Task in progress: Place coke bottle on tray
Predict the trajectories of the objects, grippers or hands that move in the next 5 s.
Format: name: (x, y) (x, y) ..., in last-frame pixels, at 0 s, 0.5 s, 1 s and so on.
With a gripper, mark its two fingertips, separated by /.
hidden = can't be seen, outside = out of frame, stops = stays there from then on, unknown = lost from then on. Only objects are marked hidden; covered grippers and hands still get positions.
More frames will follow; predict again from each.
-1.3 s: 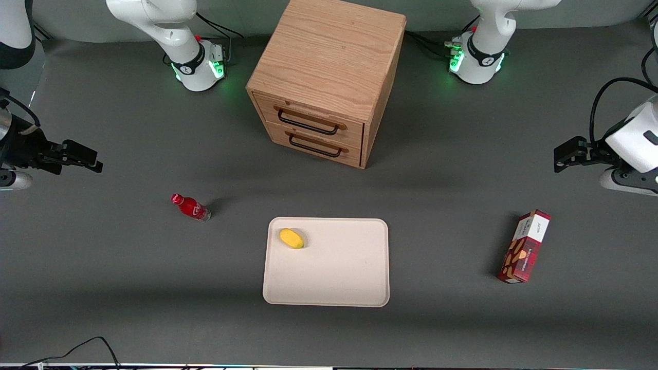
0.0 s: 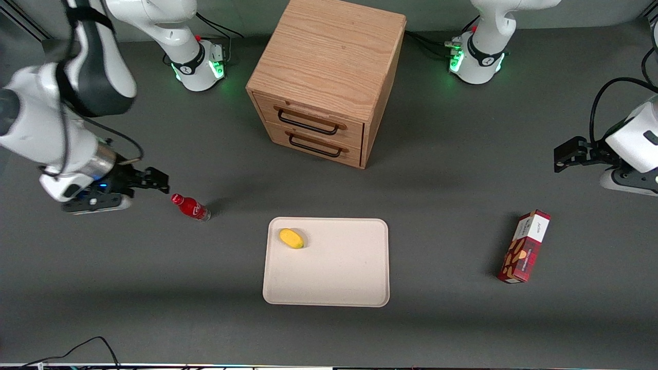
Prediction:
red coke bottle: (191, 208) (191, 208) (191, 208) (191, 208) (167, 196) (144, 185) (190, 217) (237, 250) (267, 270) (277, 276) (279, 276)
gripper: (133, 194)/(166, 190) (155, 195)/(184, 190) (162, 200)/(189, 196) (173, 201)/(183, 200) (167, 197)/(177, 196) (114, 175)/(127, 174) (149, 199)/(161, 197) (225, 249)/(236, 246) (249, 266)/(260, 262) (262, 270)/(272, 267) (255, 273)/(277, 266)

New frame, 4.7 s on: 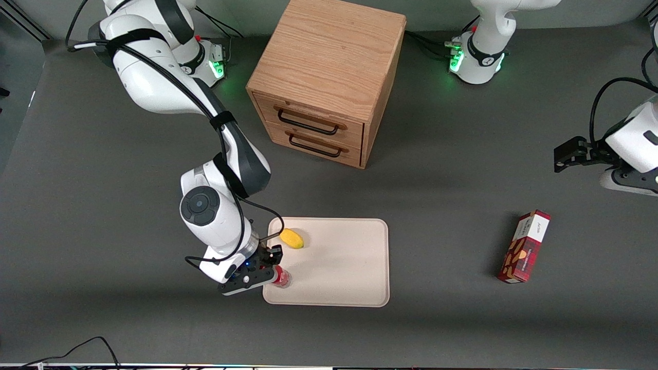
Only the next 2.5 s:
gripper: (262, 271)/(272, 268) (249, 275)/(278, 266) (204, 251)/(240, 243) (148, 199)/(184, 196) (110, 164)/(145, 166) (91, 153)/(127, 156)

